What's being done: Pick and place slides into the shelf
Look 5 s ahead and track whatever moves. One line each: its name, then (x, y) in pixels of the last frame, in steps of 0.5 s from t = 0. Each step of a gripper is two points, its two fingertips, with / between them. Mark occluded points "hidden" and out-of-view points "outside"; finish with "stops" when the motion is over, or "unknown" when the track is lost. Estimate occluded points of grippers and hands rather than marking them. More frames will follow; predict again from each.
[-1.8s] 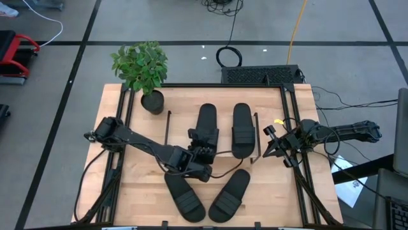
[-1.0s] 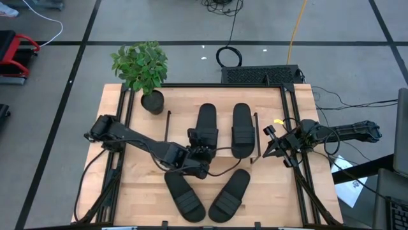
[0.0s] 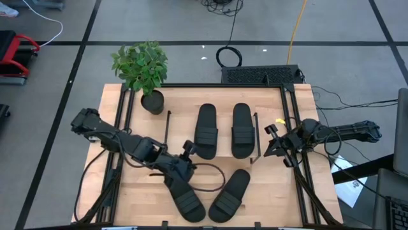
robot's left gripper: (197, 167)/(197, 167) (179, 149)/(179, 149) (169, 150)/(169, 150) (167, 144)/(167, 145) (168, 143)/(168, 144) (169, 137)/(169, 139) stops
robot's right gripper: (264, 156)/(264, 156) (260, 153)/(260, 153) (260, 153)/(260, 153) (260, 153)/(260, 153) (260, 153)/(260, 153) (258, 158)/(258, 157) (248, 176)/(246, 165) (252, 207)/(248, 195) (237, 220)/(235, 208) (222, 219)/(222, 211) (223, 227)/(222, 223)

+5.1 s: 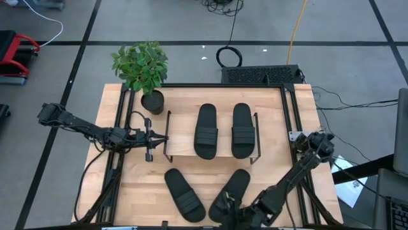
black slide sandal: (229, 196) (229, 196) (229, 196) (230, 196) (231, 198) (231, 199) (230, 203) (229, 207) (228, 207) (224, 193) (222, 187)
robot's right gripper: (219, 225)/(218, 222) (223, 212)/(223, 202) (238, 207)/(239, 193) (238, 207)/(241, 194) (234, 217)/(234, 205) (230, 209)/(230, 207) (234, 213)/(234, 213) (237, 229)/(237, 229) (237, 223)/(237, 223) (234, 205)/(234, 205) (231, 197)/(229, 195)

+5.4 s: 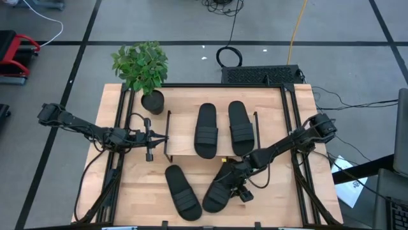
robot's left gripper: (169, 138)/(169, 140) (169, 138)/(169, 140) (168, 150)/(168, 151) (177, 180)/(176, 181) (197, 198)/(197, 199) (212, 200)/(209, 207) (213, 195)/(208, 206) (220, 195)/(214, 204) (222, 185)/(217, 194) (217, 193)/(217, 193) (215, 192)/(215, 192)
robot's right gripper: (230, 198)/(226, 191) (234, 193)/(230, 186) (233, 183)/(232, 182) (241, 181)/(241, 181) (247, 187)/(247, 187) (251, 192)/(251, 192) stops

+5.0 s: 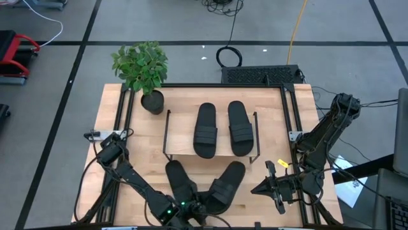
black slide sandal: (225, 188) (226, 176) (227, 165) (227, 170) stops
robot's left gripper: (215, 192)/(215, 192) (216, 181)/(216, 181) (219, 170)/(219, 171) (220, 177)/(221, 182) (221, 187)/(218, 198) (188, 186)/(188, 188) (164, 172)/(164, 172) (158, 163)/(158, 164) stops
robot's right gripper: (252, 193)/(252, 193) (252, 193)/(252, 193) (252, 193)/(252, 193) (252, 193)/(252, 193) (252, 193)/(252, 193) (252, 193)/(252, 193) (251, 191)/(251, 191) (245, 184)/(245, 184) (243, 179)/(243, 179) (243, 181)/(243, 181) (255, 204)/(255, 204)

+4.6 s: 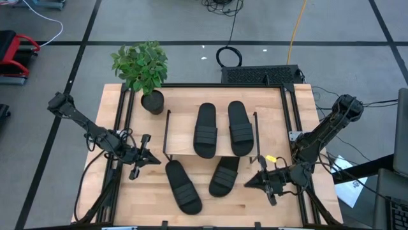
robot's right gripper: (244, 186)/(244, 186) (252, 204)/(252, 204) (239, 206)/(239, 206) (227, 198)/(229, 192) (219, 199)/(222, 186) (223, 195)/(224, 184) (224, 187)/(225, 177) (226, 179)/(228, 171) (229, 174)/(230, 171) (232, 177)/(233, 173) (226, 184)/(226, 179)

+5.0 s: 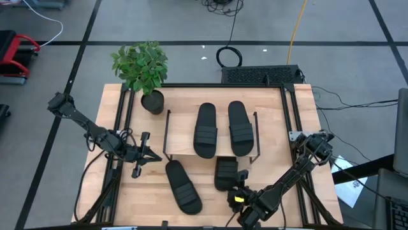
black slide sandal: (226, 166) (227, 165) (227, 164) (227, 163) (231, 160) (236, 158) stops
robot's right gripper: (226, 184)/(226, 179) (228, 181)/(230, 172) (230, 176)/(231, 167) (231, 168)/(233, 162) (234, 164)/(234, 164) (240, 162)/(241, 162) (237, 169)/(239, 164) (236, 173)/(239, 165) (236, 186)/(236, 185) (235, 186)/(235, 186) (235, 178)/(235, 178)

